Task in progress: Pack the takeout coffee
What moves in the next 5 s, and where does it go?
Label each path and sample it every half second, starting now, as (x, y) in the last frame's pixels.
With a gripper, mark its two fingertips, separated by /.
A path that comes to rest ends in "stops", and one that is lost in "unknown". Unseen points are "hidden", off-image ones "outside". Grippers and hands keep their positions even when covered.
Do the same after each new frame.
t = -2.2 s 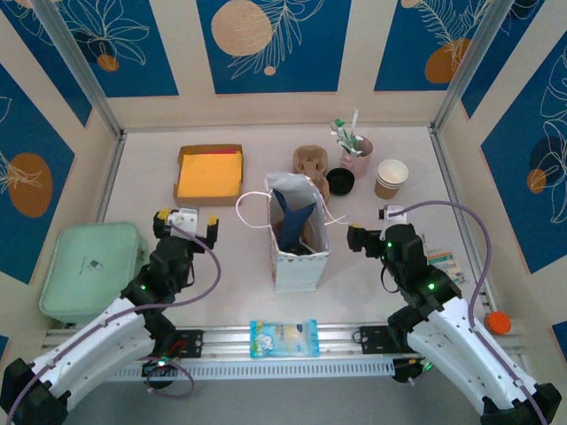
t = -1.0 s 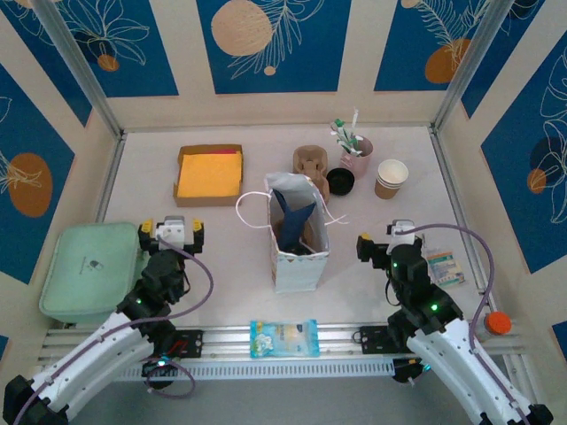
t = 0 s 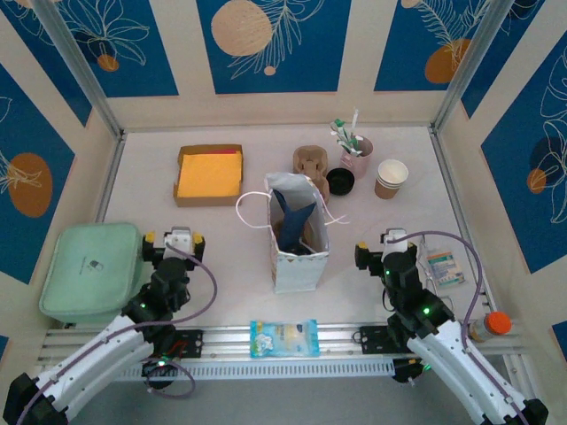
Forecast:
robot's left gripper: (156, 233)/(192, 234) (155, 234)/(190, 234) (154, 234)/(189, 233) (153, 231)/(189, 229) (153, 228)/(188, 226) (153, 226)/(187, 224) (153, 221)/(187, 218) (153, 217)/(187, 213) stops
robot's right gripper: (365, 243)/(399, 242) (369, 241)/(403, 242) (372, 234)/(406, 237) (378, 223)/(411, 228) (376, 223)/(409, 228) (373, 224)/(405, 228) (371, 218)/(403, 221) (368, 210)/(400, 212) (369, 207)/(401, 209) (364, 209)/(394, 210) (354, 206)/(384, 202)

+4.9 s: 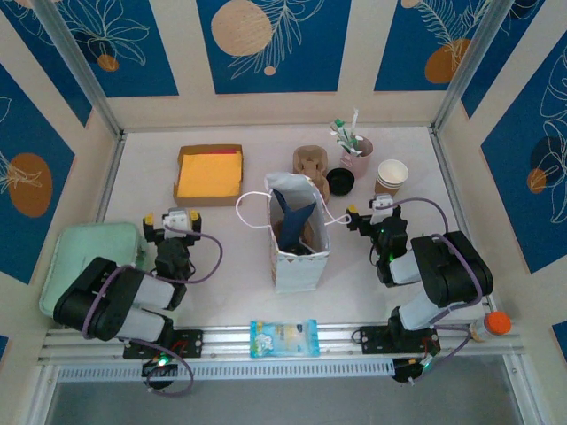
robot's left gripper: (152, 215)/(186, 211) (167, 207)/(199, 208) (169, 205)/(201, 209) (169, 201)/(200, 203) (165, 200)/(196, 201) stops
robot's right gripper: (355, 206)/(385, 203) (353, 206)/(383, 202) (360, 194)/(389, 193) stops

